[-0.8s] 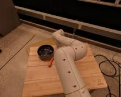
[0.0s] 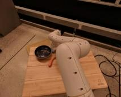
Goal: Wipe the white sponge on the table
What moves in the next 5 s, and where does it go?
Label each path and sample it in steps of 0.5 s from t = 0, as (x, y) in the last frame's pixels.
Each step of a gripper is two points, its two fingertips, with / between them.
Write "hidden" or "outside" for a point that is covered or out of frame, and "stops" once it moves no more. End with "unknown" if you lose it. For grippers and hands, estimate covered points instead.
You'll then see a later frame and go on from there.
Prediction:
robot's right gripper: (55, 50)/(57, 50) (63, 54)/(64, 54) (65, 52)/(67, 51) (64, 50)/(66, 50) (61, 50)/(62, 49) (54, 50)/(55, 49) (56, 54)/(57, 53) (61, 55)/(63, 54) (64, 50)/(66, 50) (64, 50)/(66, 50) (60, 49)/(61, 48)

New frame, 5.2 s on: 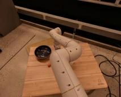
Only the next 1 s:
robot's right gripper: (57, 48)/(58, 47) (54, 49)/(55, 48) (60, 51)/(62, 50)

